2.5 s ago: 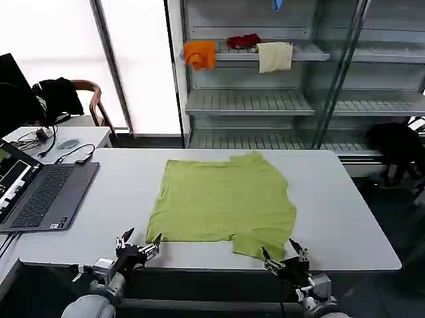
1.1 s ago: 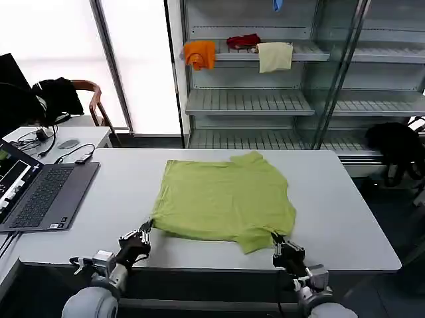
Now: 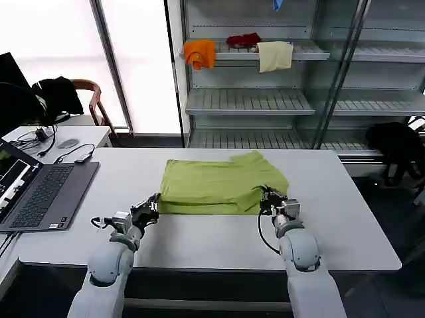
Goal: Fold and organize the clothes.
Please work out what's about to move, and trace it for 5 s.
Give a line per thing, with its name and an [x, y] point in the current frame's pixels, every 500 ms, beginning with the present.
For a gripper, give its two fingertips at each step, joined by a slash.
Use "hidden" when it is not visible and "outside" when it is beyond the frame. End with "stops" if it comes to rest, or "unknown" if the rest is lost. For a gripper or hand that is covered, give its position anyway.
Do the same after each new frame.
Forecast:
green t-shirt: [225, 185] [225, 185] [225, 185] [225, 186] [226, 186] [224, 189] [216, 198] [207, 208] [204, 212] [202, 213] [201, 213]
robot's left gripper: [147, 192]/[168, 195] [142, 188]/[163, 190] [143, 197]/[164, 200] [149, 204]/[159, 205] [158, 208]/[158, 208] [161, 209]/[161, 209] [148, 214]/[148, 214] [128, 233]/[134, 234] [111, 233]/[136, 234] [124, 199]/[147, 200] [136, 177]/[156, 179]
robot's right gripper: [254, 183]/[274, 179] [264, 174]/[284, 172] [275, 187]/[296, 185] [286, 204]/[286, 204] [286, 205]/[286, 205] [281, 205]/[281, 205] [270, 212]/[270, 212] [253, 235]/[275, 231] [259, 229]/[283, 225] [245, 190]/[267, 186] [235, 172]/[254, 170]

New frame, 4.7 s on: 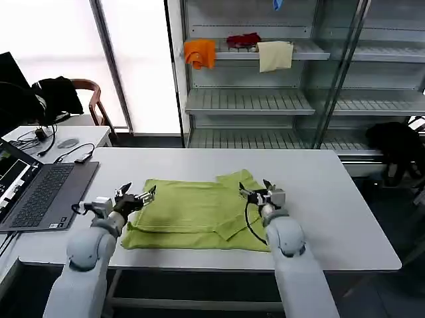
green t-shirt: [201, 213] [201, 213] [201, 213] [201, 211] [199, 209] [198, 210] [199, 216] [201, 221] [202, 223] stops
robot's left gripper: [132, 184]/[153, 186] [138, 177]/[157, 179] [138, 178]/[157, 180] [150, 183]/[150, 183] [150, 183]/[150, 183] [148, 177]/[148, 177] [149, 191]/[149, 191] [146, 203]/[146, 203] [138, 203]/[158, 207] [131, 203]/[152, 205] [126, 214]/[148, 212]
robot's right gripper: [240, 178]/[260, 175] [235, 172]/[253, 169] [236, 174]/[254, 172] [243, 175]/[243, 175] [239, 173]/[239, 173] [240, 170]/[240, 170] [247, 187]/[247, 187] [247, 201]/[247, 201] [248, 205]/[269, 201] [257, 190]/[279, 186] [258, 184]/[280, 180]

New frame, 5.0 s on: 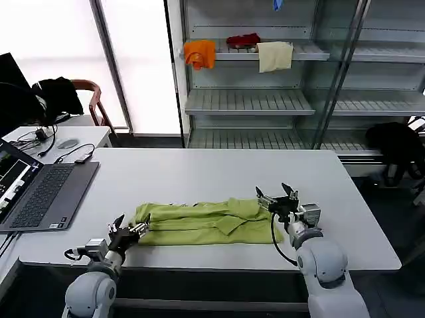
green t-shirt: [205, 223] [200, 222] [196, 221] [192, 221] [138, 212] [142, 214] [154, 216] [155, 218] stops
robot's left gripper: [127, 214]/[148, 213] [140, 218]/[140, 218] [143, 215]/[143, 215] [132, 205]/[132, 205] [76, 182]/[76, 182] [103, 178]/[103, 178] [161, 191]/[161, 191] [170, 199]/[191, 207] [187, 211]/[208, 218] [169, 195]/[192, 199] [115, 196]/[137, 197]
robot's right gripper: [258, 184]/[280, 180] [261, 188]/[283, 184] [262, 188]/[283, 184] [265, 188]/[286, 184] [266, 191]/[287, 187] [265, 194]/[286, 190] [262, 196]/[283, 192] [261, 197]/[282, 192] [261, 195]/[282, 191] stops

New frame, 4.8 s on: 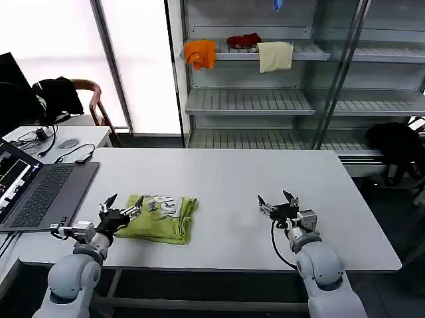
green t-shirt: [155, 219] [156, 219] [160, 219] [163, 219] [127, 212] [86, 193] [109, 200] [148, 205] [175, 208] [186, 209] [186, 210]
robot's left gripper: [125, 192]/[148, 194] [114, 204]/[135, 204] [131, 211]/[131, 211] [136, 209]/[136, 209] [115, 202]/[115, 202] [65, 166]/[65, 166] [111, 178]/[111, 178] [173, 192]/[173, 192] [216, 196]/[236, 209] [213, 183]/[236, 193] [162, 175]/[186, 180]
robot's right gripper: [260, 192]/[281, 188] [261, 194]/[282, 190] [260, 194]/[281, 189] [261, 194]/[283, 189] [262, 193]/[284, 189] [263, 196]/[285, 192] [271, 202]/[292, 198] [272, 201]/[293, 198] [260, 192]/[282, 189] [234, 193]/[255, 191] [223, 204]/[223, 204]

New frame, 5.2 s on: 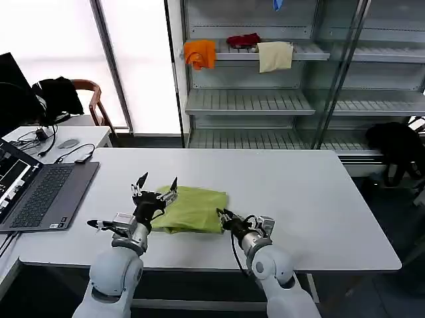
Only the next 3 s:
green t-shirt: [186, 210] [190, 210] [214, 211] stops
robot's left gripper: [154, 174]/[179, 178] [140, 173]/[165, 175] [139, 175]/[164, 178] [140, 179]/[165, 182] [127, 182]/[151, 183] [115, 187]/[138, 187] [110, 188]/[133, 187]
robot's right gripper: [222, 206]/[222, 206] [223, 206]/[223, 206] [245, 202]/[245, 202] [250, 205]/[270, 203] [286, 200]/[308, 195] [307, 195]/[331, 189] [304, 193]/[327, 187]

